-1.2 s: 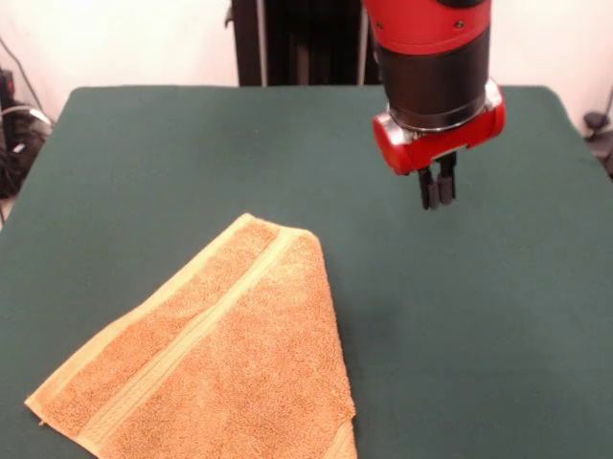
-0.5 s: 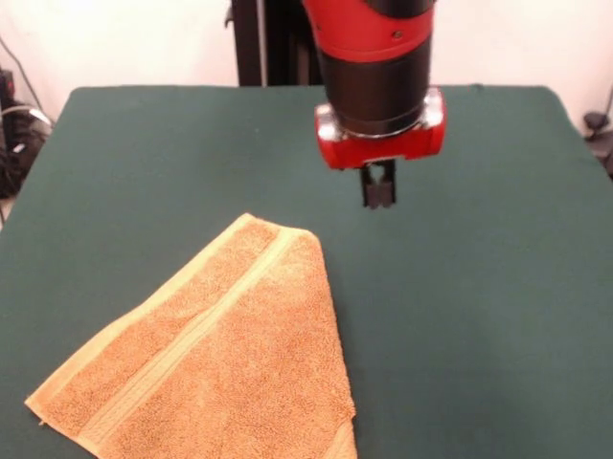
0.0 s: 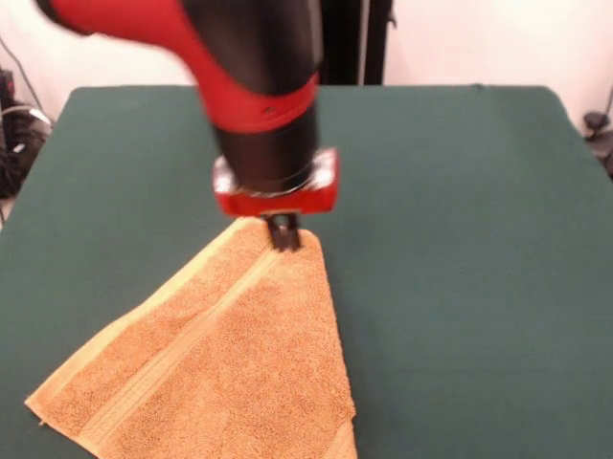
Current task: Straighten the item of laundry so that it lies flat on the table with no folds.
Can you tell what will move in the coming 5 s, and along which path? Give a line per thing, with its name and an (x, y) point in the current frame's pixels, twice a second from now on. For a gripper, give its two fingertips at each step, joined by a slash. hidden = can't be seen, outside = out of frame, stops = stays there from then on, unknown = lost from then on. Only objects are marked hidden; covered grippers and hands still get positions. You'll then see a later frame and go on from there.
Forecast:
orange towel: (220, 381) (220, 381) (220, 381) (220, 381) (220, 379) (221, 375) (222, 364) (226, 344) (228, 331) stops
red and black robot gripper: (279, 251)/(294, 250) (227, 274)/(243, 274) (224, 277)/(240, 277) (224, 276)/(240, 277) (224, 274)/(240, 275) (225, 266)/(240, 267) (228, 251)/(243, 251) (232, 225)/(246, 225) (234, 196)/(247, 196) (243, 168)/(256, 167) (236, 165)/(249, 164)

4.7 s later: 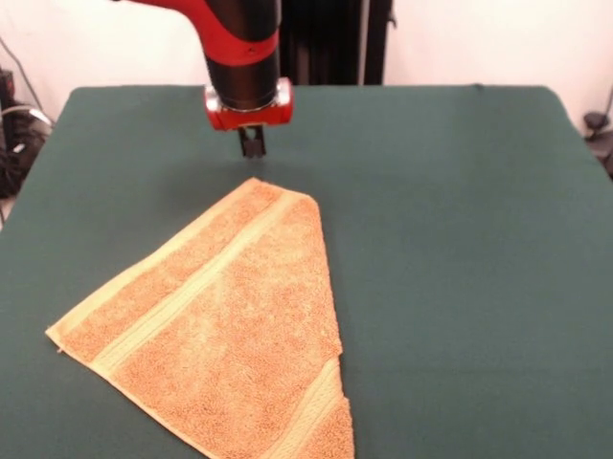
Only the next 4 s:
red and black robot gripper: (248, 157)/(261, 156) (228, 170)/(241, 169) (210, 193)/(223, 192) (202, 205)/(215, 205) (202, 199)/(216, 198) (189, 168)/(206, 167) (169, 177)/(188, 175) (191, 287)/(209, 286) (196, 316)/(213, 314)

